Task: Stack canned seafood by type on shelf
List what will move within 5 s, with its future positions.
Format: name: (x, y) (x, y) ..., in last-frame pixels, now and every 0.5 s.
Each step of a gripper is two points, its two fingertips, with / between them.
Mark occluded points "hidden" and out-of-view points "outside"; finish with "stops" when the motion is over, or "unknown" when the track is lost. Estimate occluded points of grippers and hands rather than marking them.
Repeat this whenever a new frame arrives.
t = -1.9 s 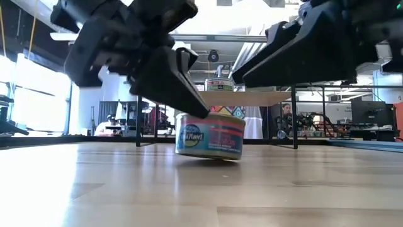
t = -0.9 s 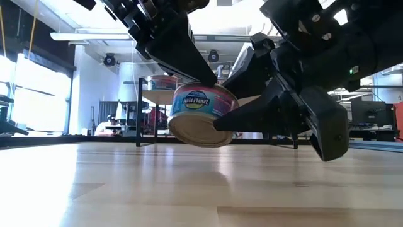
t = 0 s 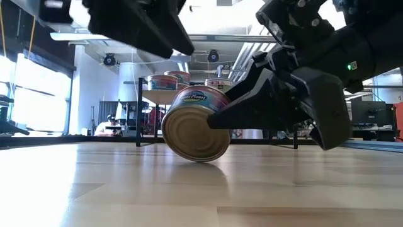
blue and pink salmon can: (198, 124) (195, 124) (192, 124) (189, 124) (188, 120) (181, 113) (171, 87) (159, 80) (144, 68) (147, 52) (159, 58)
robot's left gripper: (194, 55)/(176, 57) (200, 90)/(187, 100) (222, 56)/(218, 59) (198, 79)/(187, 97) (190, 94)/(171, 114) (187, 113)/(173, 129) (155, 84)/(146, 94) (162, 72)/(150, 79) (138, 76)/(130, 85) (146, 36)/(144, 47) (158, 58)/(155, 67)
robot's right gripper: (208, 121)/(209, 110) (202, 118)/(203, 108) (198, 117)/(199, 109) (198, 118)/(200, 110) (197, 117)/(199, 109) (194, 112)/(196, 105) (194, 78)/(197, 80) (183, 35)/(181, 48) (227, 20)/(222, 27) (245, 60)/(239, 68) (240, 68)/(235, 74)

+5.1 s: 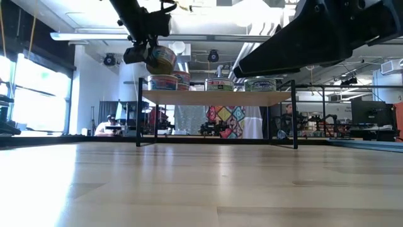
blue and pink salmon can: (161, 61) (160, 64) (160, 65) (162, 65) (164, 66) stops
light green tuna can: hidden hidden hidden hidden hidden hidden hidden hidden (1, 144) (39, 147) (103, 151)
robot's left gripper: (159, 57)/(156, 66) (159, 59)/(155, 71) (163, 60)/(159, 72) (164, 58)/(163, 71) (163, 60)/(160, 73) (162, 57)/(160, 69) (155, 38)/(152, 47) (14, 41)/outside outside (106, 124)/(106, 124) (123, 65)/(123, 65)
robot's right gripper: (241, 68)/(235, 74) (241, 68)/(235, 74) (241, 68)/(235, 74) (241, 68)/(235, 74) (242, 70)/(236, 76) (241, 71)/(236, 76) (242, 74)/(237, 78) (241, 72)/(236, 77) (240, 69)/(235, 73) (238, 68)/(233, 73) (221, 95)/(220, 99)

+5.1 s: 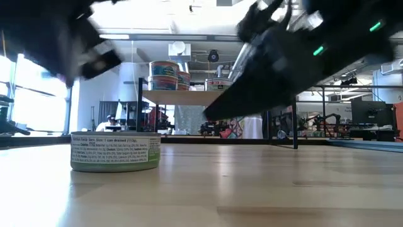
light green tuna can: (115, 152) (123, 151) (139, 150) (138, 150) (140, 150) (159, 145) (154, 128) (145, 125) (140, 124) (138, 124) (135, 123)
robot's left gripper: (80, 81)/(80, 81) (84, 168)/(84, 168) (84, 129)/(84, 129) (159, 92)/(153, 94) (145, 146)/(130, 161) (143, 138)/(143, 138) (152, 90)/(152, 90) (155, 87)/(155, 87) (161, 74)/(161, 74) (152, 76)/(132, 85) (142, 112)/(126, 122)
robot's right gripper: (206, 115)/(210, 117) (166, 148)/(172, 147) (209, 140)/(203, 134) (200, 130)/(197, 120) (218, 134)/(214, 122) (219, 110)/(215, 101) (207, 131)/(196, 106) (170, 133)/(173, 113) (162, 126)/(164, 117) (159, 123)/(161, 115) (155, 119)/(158, 113)

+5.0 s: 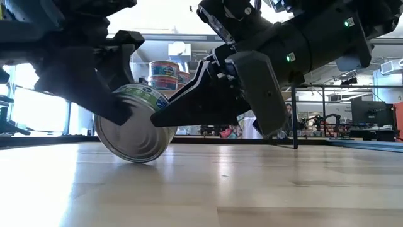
light green tuna can: (135, 123) (120, 123) (124, 114) (128, 106) (138, 92) (173, 102) (216, 46) (218, 56) (217, 67) (219, 72) (219, 72)
robot's left gripper: (142, 112)/(126, 122) (122, 116)/(112, 124) (127, 107)/(116, 110) (132, 92)/(121, 93) (140, 83)/(128, 82) (151, 88)/(134, 85) (132, 125)/(121, 131) stops
robot's right gripper: (155, 119)/(158, 113) (166, 115)/(172, 103) (168, 122)/(176, 115) (173, 129)/(172, 119) (158, 85)/(161, 87) (172, 100)/(172, 99) (230, 37)/(232, 35) (220, 52)/(221, 47) (222, 71)/(223, 65) (225, 75)/(224, 67) (218, 49)/(220, 44)

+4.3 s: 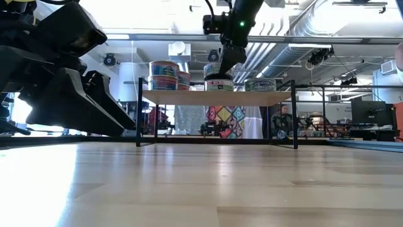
olive green albacore tuna can: hidden hidden hidden hidden hidden hidden hidden (150, 149) (168, 150) (170, 139) (165, 130)
robot's left gripper: (133, 126)/(123, 133) (133, 126)/(123, 133) (120, 109)/(104, 112) (33, 49)/(8, 42) outside outside outside (114, 90)/(96, 97) (150, 147)/(125, 164) (148, 135)/(147, 136) (152, 106)/(152, 106)
robot's right gripper: (222, 74)/(222, 67) (223, 62)/(223, 55) (210, 69)/(211, 65) (221, 59)/(224, 56) (223, 75)/(224, 75) (211, 51)/(211, 51) (259, 10)/(259, 10) (314, 84)/(310, 88) (290, 59)/(283, 65) (244, 67)/(234, 68) (205, 126)/(190, 97)

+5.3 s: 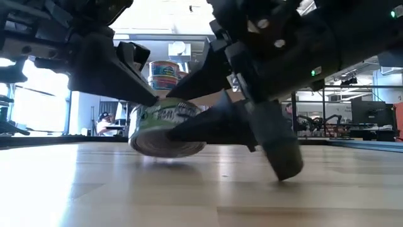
olive green albacore tuna can: (167, 128) (205, 126) (240, 106) (259, 40) (259, 69) (260, 73) stops
robot's left gripper: (155, 102)/(155, 102) (155, 98)/(155, 98) (144, 125)/(142, 127) (145, 124)/(143, 125) (145, 124)/(143, 125) (145, 123)/(143, 124) (157, 76)/(157, 75) (156, 37)/(156, 37) (160, 57)/(160, 57) (168, 59)/(168, 59) (169, 46)/(169, 46)
robot's right gripper: (171, 140)/(169, 107) (173, 140)/(172, 124) (250, 105)/(245, 91) (256, 34)/(256, 27) (254, 71)/(254, 65) (256, 74)/(256, 65) (249, 36)/(248, 36) (294, 55)/(287, 63) (284, 73)/(282, 79) (281, 75)/(279, 80) (281, 75)/(279, 80)

